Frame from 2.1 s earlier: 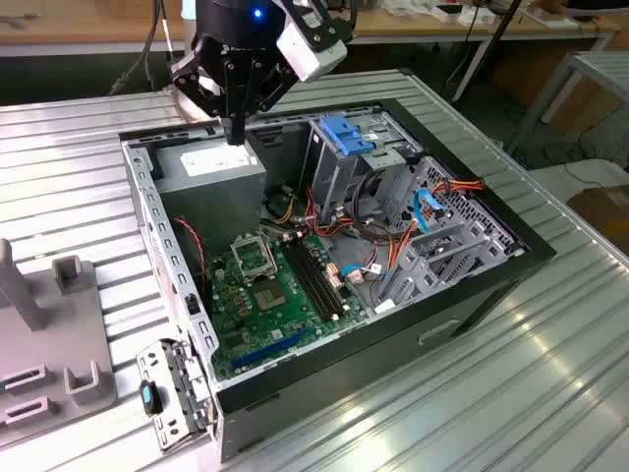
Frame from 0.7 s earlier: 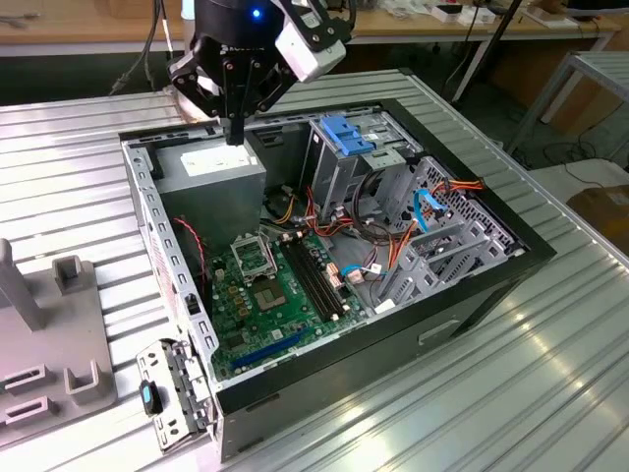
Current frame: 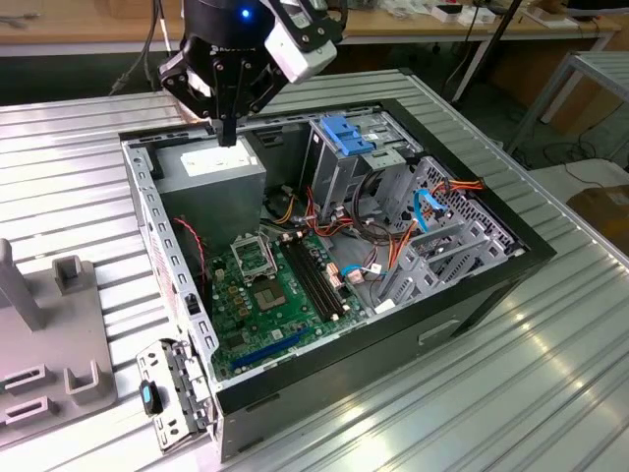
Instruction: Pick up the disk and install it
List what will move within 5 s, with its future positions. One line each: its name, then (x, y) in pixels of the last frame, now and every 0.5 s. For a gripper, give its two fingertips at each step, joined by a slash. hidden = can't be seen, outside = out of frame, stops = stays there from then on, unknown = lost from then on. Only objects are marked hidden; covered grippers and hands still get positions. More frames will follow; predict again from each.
gripper: (232, 143)/(232, 143) (224, 144)/(224, 144) (217, 146)/(217, 146) (209, 147)/(208, 147) (204, 148)/(204, 148) (201, 148)/(201, 148) (198, 149)/(197, 149) (190, 151)/(190, 151) (184, 152)/(184, 152) (182, 152)/(181, 152) (179, 153)/(178, 153)

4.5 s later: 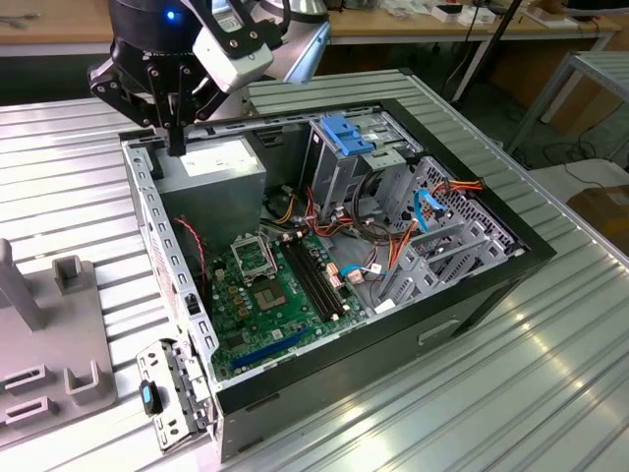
gripper: (182, 152)/(181, 152) (179, 153)/(178, 153) (173, 154)/(172, 154) (168, 155)/(168, 155) (162, 156)/(161, 156) (158, 157)/(157, 157) (153, 158)/(152, 158) (144, 159)/(144, 159) (135, 161)/(135, 161) (129, 162)/(128, 162) (120, 164)/(119, 164)

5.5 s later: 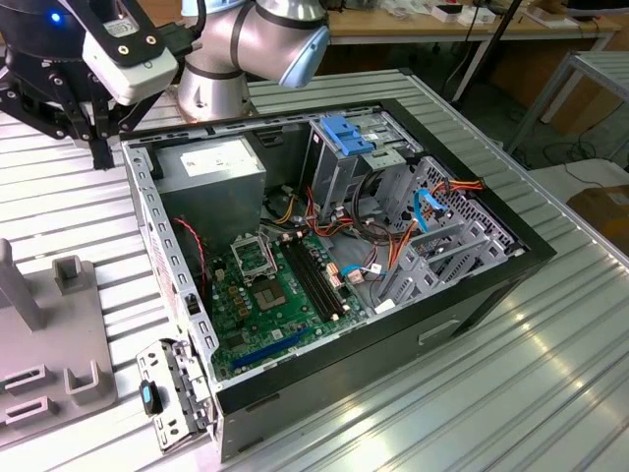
gripper: (111, 165)/(111, 165) (104, 167)/(104, 167) (96, 168)/(95, 168) (92, 169)/(91, 169) (86, 170)/(86, 170) (81, 171)/(80, 171) (76, 172)/(75, 172) (70, 173)/(69, 173) (62, 174)/(61, 175) (54, 176)/(53, 176) (48, 177)/(47, 177)

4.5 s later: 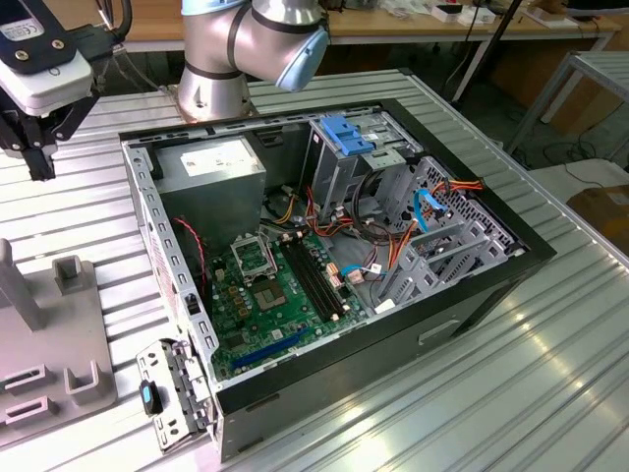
gripper: (54, 176)/(53, 176) (48, 177)/(47, 177) (46, 177)/(45, 177) (41, 178)/(40, 178) (31, 180)/(30, 180) (14, 183)/(14, 183) outside outside outside outside outside

